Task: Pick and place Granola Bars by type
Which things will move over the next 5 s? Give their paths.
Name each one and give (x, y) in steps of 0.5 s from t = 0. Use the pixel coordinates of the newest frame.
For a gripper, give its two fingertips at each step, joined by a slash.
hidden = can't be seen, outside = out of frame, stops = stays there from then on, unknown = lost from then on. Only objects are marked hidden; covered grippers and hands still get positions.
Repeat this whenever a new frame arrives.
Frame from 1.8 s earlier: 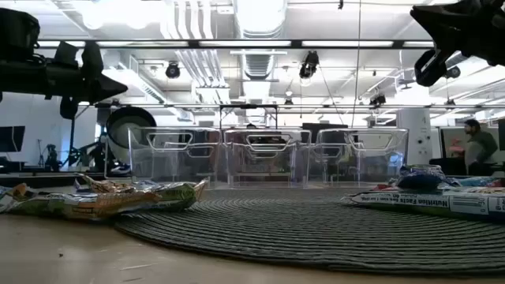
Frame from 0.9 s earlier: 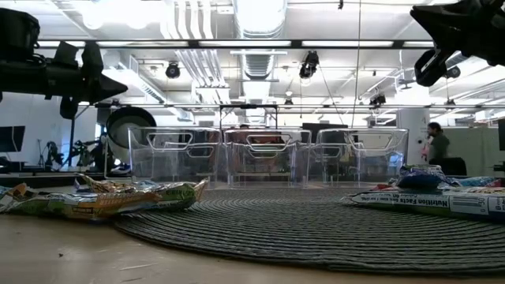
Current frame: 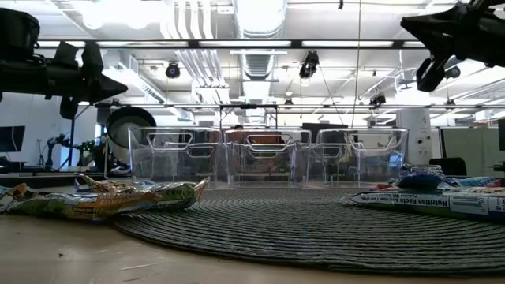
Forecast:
red and white granola bar: hidden hidden hidden hidden hidden hidden hidden hidden (497, 123) (437, 91) (385, 91)
robot's right gripper: (401, 23)/(401, 23) (406, 7)/(406, 7) outside (495, 79)/(495, 79) outside outside outside outside outside (408, 63)/(413, 71) (363, 97)/(370, 101)

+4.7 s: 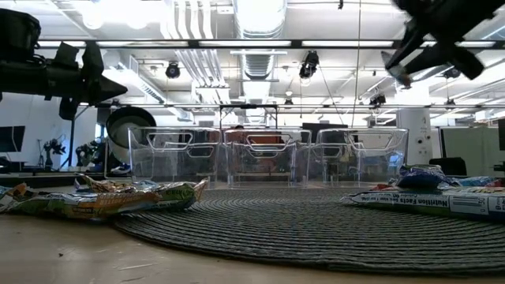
red and white granola bar: (396, 69) (378, 106) (359, 142) (341, 178) stops
robot's left gripper: (125, 94)/(125, 94) (125, 94)/(125, 94) (125, 94)/(125, 94) (123, 88)/(123, 88) (146, 68)/(146, 68) (176, 62)/(176, 62) (121, 90)/(121, 90) (97, 139)/(97, 139) (138, 136)/(138, 136) (151, 128)/(148, 126) (124, 123)/(120, 122)
robot's right gripper: (386, 70)/(393, 76) (355, 120)/(362, 124) (334, 126)/(347, 132) (340, 94)/(353, 98) (341, 106)/(353, 112) (346, 112)/(357, 117) (347, 112)/(357, 117) (349, 113)/(357, 117) (360, 116)/(368, 120) stops

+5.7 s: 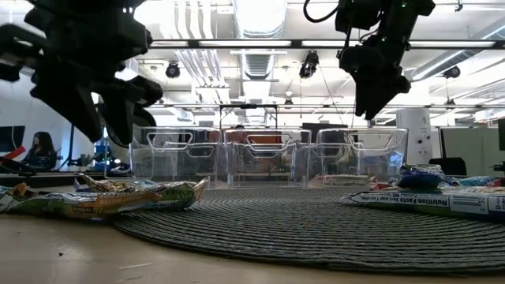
blue and silver granola bar: (118, 187) (119, 187) (122, 184) (137, 167) (158, 156) (178, 145) (180, 179) stops
robot's left gripper: (127, 142)/(102, 139) (125, 187)/(102, 192) (128, 196)/(106, 201) (138, 161)/(131, 158) (197, 83)/(203, 75) (185, 132)/(193, 128) (189, 102)/(197, 94) (153, 60)/(147, 44) (66, 148)/(40, 144) (20, 177)/outside (16, 150)/outside
robot's right gripper: (358, 117)/(366, 120) (358, 117)/(366, 120) (359, 117)/(367, 120) (352, 108)/(361, 112) (347, 88)/(358, 95) (348, 91)/(359, 97) (359, 95)/(368, 100) (375, 89)/(378, 96) (373, 103)/(377, 109) stops

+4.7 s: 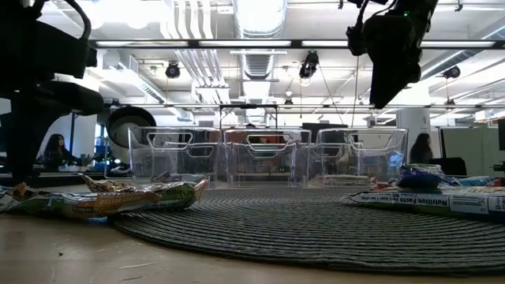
green and orange granola bar: (47, 198) (47, 198) (47, 198) (47, 198) (47, 198) (47, 198) (72, 156) (96, 114) (125, 87) (174, 120) (223, 153)
green and orange granola bar: (147, 194) (147, 194) (147, 194) (147, 194) (147, 194) (147, 194) (151, 194) (155, 194) stops
robot's left gripper: (10, 184)/outside (14, 147)/outside (42, 177)/(17, 175) outside (29, 174)/outside (20, 195)/outside (15, 216)/outside (28, 198)/(4, 201) (202, 73)/(208, 60) (268, 109)/(274, 102) (254, 104)/(262, 100)
robot's right gripper: (372, 103)/(377, 109) (371, 104)/(376, 109) (371, 104)/(376, 109) (380, 114)/(385, 118) (381, 117)/(387, 121) (380, 117)/(386, 121) (380, 117)/(386, 121) (375, 114)/(381, 118) (363, 82)/(375, 88) (363, 78)/(376, 84) (374, 87)/(385, 91)

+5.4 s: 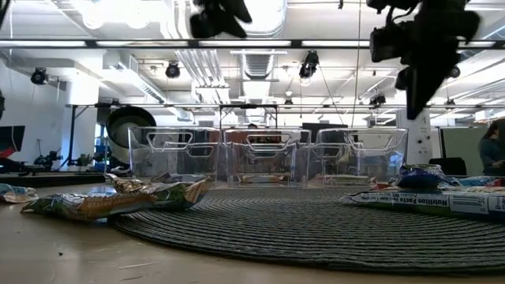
dark blue granola bar: (423, 177) (423, 177) (423, 177) (405, 177) (342, 113) (274, 79) (217, 91) (192, 139) (182, 173) (178, 177) (178, 177)
robot's left gripper: (244, 37)/(248, 26) (195, 44)/(201, 30) (189, 36)/(195, 18) (190, 36)/(195, 19) (188, 35)/(193, 18) (188, 31)/(194, 15) outside outside (131, 22)/(136, 8) (140, 96)/(139, 90) (171, 143)/(156, 141)
robot's right gripper: (417, 112)/(412, 119) (432, 148)/(402, 145) (432, 174)/(380, 164) (430, 201)/(389, 192) (355, 135)/(350, 134) (288, 77)/(290, 80) (208, 80)/(210, 84) (187, 106)/(196, 117) (220, 66)/(230, 80) (279, 9)/(283, 29) (336, 27)/(339, 48)

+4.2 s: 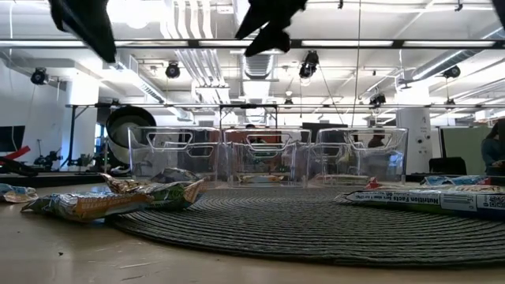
green and orange granola bar: (156, 193) (156, 193) (156, 193) (156, 193) (156, 193) (156, 193) (156, 193) (156, 194) (158, 195) (156, 187) (204, 121)
robot's left gripper: (114, 62)/(116, 55) (161, 111)/(150, 107) (174, 143)/(155, 136) (191, 157)/(176, 160) (207, 129)/(205, 123) (209, 133)/(213, 119) (182, 144)/(158, 142) (164, 174)/(133, 178) (165, 201)/(135, 210) (161, 201)/(149, 205) (195, 133)/(201, 127)
robot's right gripper: (238, 39)/(245, 55) (309, 9)/(310, 30) (343, 30)/(346, 52) (345, 34)/(348, 56) (347, 34)/(349, 56) (350, 36)/(347, 54) (350, 36)/(346, 54) (356, 55)/(353, 71) (356, 55)/(353, 71) (351, 53)/(350, 67) (362, 20)/(373, 29)

